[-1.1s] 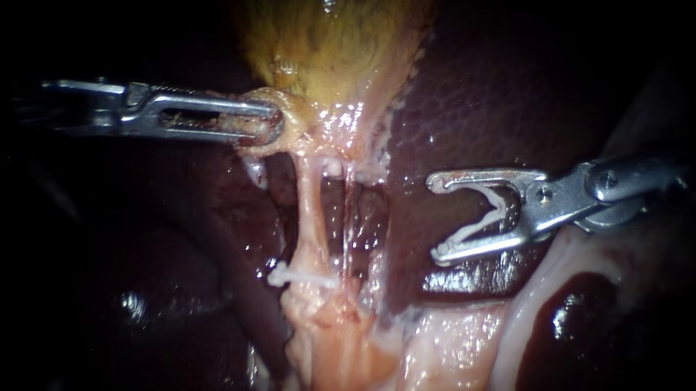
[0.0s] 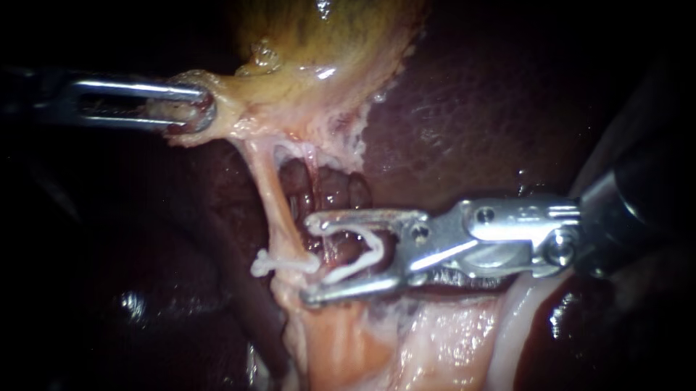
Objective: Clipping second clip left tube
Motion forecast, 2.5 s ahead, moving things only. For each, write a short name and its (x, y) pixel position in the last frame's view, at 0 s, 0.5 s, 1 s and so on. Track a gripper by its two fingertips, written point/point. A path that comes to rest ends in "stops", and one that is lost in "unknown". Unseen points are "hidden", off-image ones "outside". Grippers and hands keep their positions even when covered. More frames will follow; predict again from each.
white surgical clip: (350, 253) (330, 264) (309, 276) (300, 282) (294, 279) (294, 275)
left gripper: (214, 111)/(208, 97) (218, 114)/(212, 101) (222, 118)/(216, 105) stops
right gripper: (309, 224)/(304, 298) (286, 235)/(285, 310) (263, 246)/(266, 322) (253, 264)/(257, 317) (247, 280)/(248, 294) (246, 274)/(247, 290)

